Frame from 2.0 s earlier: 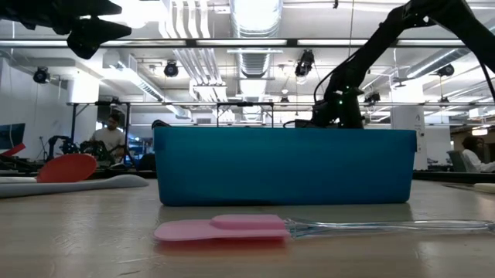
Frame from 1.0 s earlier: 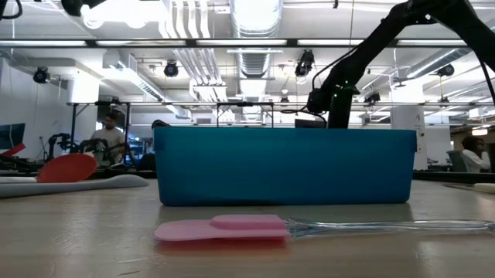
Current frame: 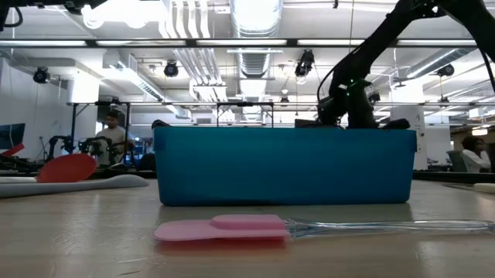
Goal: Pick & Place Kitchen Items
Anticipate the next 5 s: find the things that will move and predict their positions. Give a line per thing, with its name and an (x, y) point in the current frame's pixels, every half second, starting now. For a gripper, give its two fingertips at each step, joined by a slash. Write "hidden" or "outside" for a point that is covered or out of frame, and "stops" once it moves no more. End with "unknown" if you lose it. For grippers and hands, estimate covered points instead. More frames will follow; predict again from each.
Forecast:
robot's right gripper: (373, 170)/(386, 167) (368, 179)/(375, 179) (364, 177)/(367, 177) (347, 174)/(355, 175) (343, 174)/(357, 176) (345, 181)/(353, 181) (333, 160)/(339, 161) (333, 152)/(346, 153) (332, 166)/(355, 166) (336, 181)/(356, 180) (340, 182)/(353, 182)

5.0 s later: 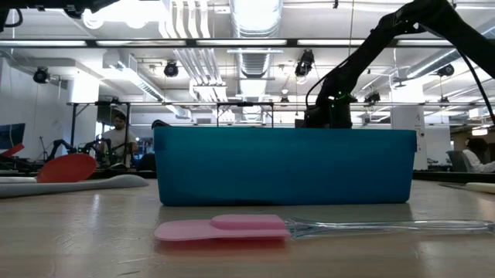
blue spatula with clear handle: hidden hidden hidden (301, 71) (285, 55) (266, 67) (257, 102) (249, 111) (234, 136) hidden hidden
robot's right gripper: (340, 182)/(353, 182) (343, 176)/(344, 176) (319, 119)/(319, 119) (293, 53)/(294, 53) (278, 36)/(278, 36) (257, 57)/(258, 57) (245, 96)/(245, 96) (239, 106)/(239, 106) (227, 131)/(227, 131) (227, 147)/(227, 147) (227, 152)/(227, 152)

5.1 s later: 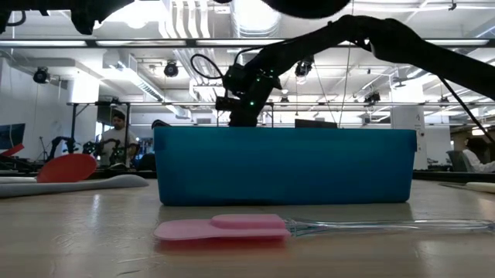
robot's left gripper: outside outside (136, 1)/outside (136, 1)/outside (140, 7)/outside (141, 8)/outside (141, 11)/outside (139, 37)/(148, 28) (117, 63)/(129, 61) (72, 92)/(84, 97) (62, 116)/(72, 125)
robot's right gripper: (224, 151)/(224, 151) (228, 157)/(228, 157) (223, 154)/(224, 154) (226, 121)/(227, 122) (256, 66)/(257, 68) (300, 20)/(300, 21) (328, 7)/(328, 7) (365, 49)/(365, 49) (362, 66)/(362, 66) (359, 70)/(359, 70) (354, 67)/(354, 67)

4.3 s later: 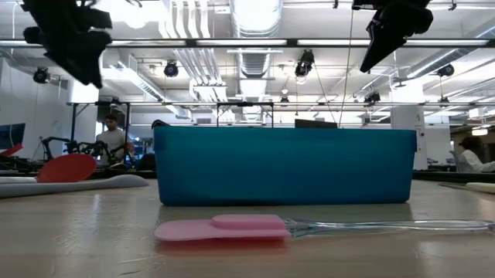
red serving spoon: (48, 172) (48, 172) (48, 172) (48, 173) (46, 175) (45, 168) (50, 159) (66, 127) (102, 94) (156, 94) (188, 106)
robot's left gripper: (90, 83)/(102, 85) (60, 104)/(70, 112) (71, 135)/(80, 143) (69, 144)/(80, 151) (72, 166)/(82, 175) (75, 171)/(78, 175) (97, 150)/(97, 150) (119, 129)/(119, 129) (169, 73)/(169, 73) (214, 70)/(214, 70) (250, 79)/(250, 79)
robot's right gripper: (362, 71)/(362, 71) (355, 67)/(355, 67) (355, 69)/(355, 69) (354, 76)/(354, 76) (354, 76)/(354, 76) (354, 76)/(354, 76) (354, 76)/(354, 76) (354, 76)/(354, 76) (348, 72)/(348, 72) stops

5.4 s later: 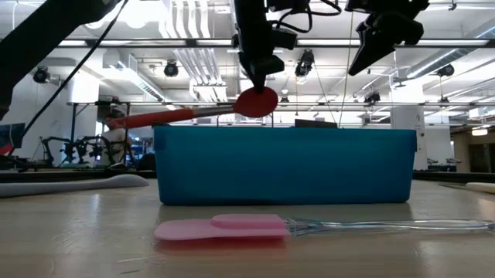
red serving spoon: (196, 112) (200, 135) (192, 143) (188, 139) (186, 135) stops
robot's left gripper: (258, 85)/(258, 85) (264, 105)/(264, 105) (263, 121)/(263, 121) (263, 115)/(264, 121) (237, 60)/(239, 67) (200, 12)/(205, 11) (151, 13)/(155, 13) (127, 62)/(133, 65) (122, 110)/(128, 113) (115, 124)/(122, 127) (116, 123)/(121, 127)
robot's right gripper: (350, 74)/(350, 74) (350, 75)/(350, 75) (350, 75)/(350, 75) (351, 78)/(351, 78) (355, 85)/(355, 85) (354, 85)/(354, 85) (354, 85)/(354, 85) (355, 85)/(355, 85) (399, 110)/(402, 111) (439, 124)/(455, 127) (471, 152)/(489, 154)

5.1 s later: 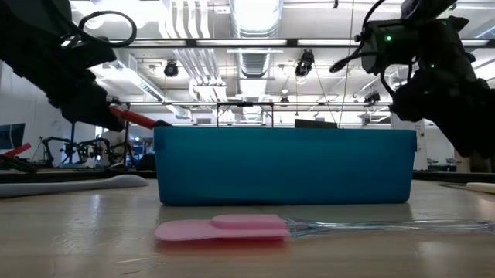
cream-handled knife: (473, 187) (471, 187) (464, 187) (446, 183) (411, 155) (330, 99) (295, 91) hidden hidden hidden hidden
robot's right gripper: (472, 158)/(493, 159) (481, 190)/outside outside (481, 198)/(485, 198) (429, 163)/(432, 164) (340, 114)/(342, 116) (300, 112)/(299, 112) (321, 150)/(318, 149) (316, 179)/(312, 178) (323, 188)/(314, 185) (307, 143)/(297, 141)

